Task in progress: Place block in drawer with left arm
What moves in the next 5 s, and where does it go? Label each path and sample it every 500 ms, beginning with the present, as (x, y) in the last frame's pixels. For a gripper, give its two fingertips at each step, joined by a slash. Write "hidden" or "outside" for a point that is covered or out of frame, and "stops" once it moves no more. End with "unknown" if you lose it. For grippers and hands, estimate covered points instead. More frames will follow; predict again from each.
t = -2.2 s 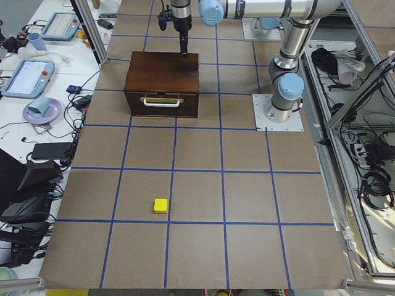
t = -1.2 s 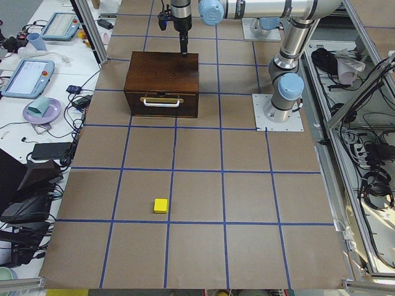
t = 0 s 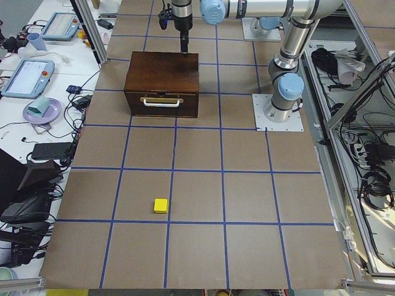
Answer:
robot's left gripper: (186, 57)/(186, 45) (186, 57)/(186, 45) (185, 58)/(185, 45) (181, 66)/(181, 52) (177, 79)/(177, 63) (173, 100)/(174, 82) (165, 117)/(168, 100) (163, 122)/(165, 104) (162, 123)/(163, 105) (160, 121)/(160, 103) (160, 121)/(160, 103)

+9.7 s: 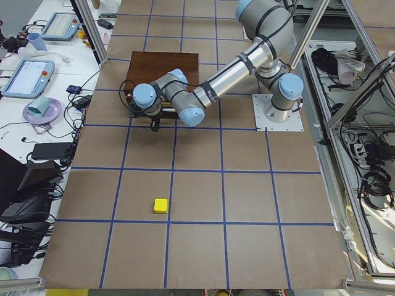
wooden drawer with white handle: (162, 96) (162, 97) (162, 98) (162, 99) (161, 100) (161, 101) (161, 103) (161, 105) stops
robot's left gripper: (158, 127)/(160, 110) (157, 128)/(160, 111) (156, 130)/(159, 113) (156, 131)/(159, 114) (154, 132)/(158, 115) (154, 134)/(159, 117) (153, 136)/(157, 119) (151, 138)/(156, 121) stops

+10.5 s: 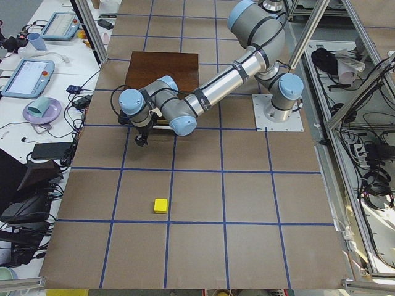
robot's left gripper: (147, 143)/(155, 127) (145, 145)/(154, 129) (145, 145)/(155, 129) (146, 144)/(155, 128) (148, 141)/(156, 125) (150, 145)/(158, 127) (150, 169)/(155, 149) (161, 191)/(162, 171) (161, 208)/(162, 188) (160, 213)/(162, 193) (160, 215)/(162, 196)

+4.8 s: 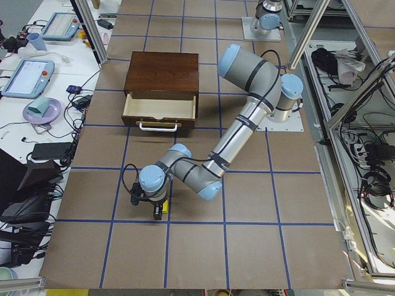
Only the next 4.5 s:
yellow block: (161, 206) (160, 200) (159, 194) (156, 163) (153, 125) (156, 109) (159, 100) (160, 104) (161, 108) (161, 110)
robot's left gripper: (160, 215)/(162, 195) (160, 212)/(161, 200) (158, 204)/(159, 192) (155, 171)/(157, 160) (151, 132)/(153, 121) (151, 106)/(152, 96) (157, 105)/(159, 96) (157, 111)/(159, 101) (159, 114)/(161, 105) (160, 116)/(162, 106)

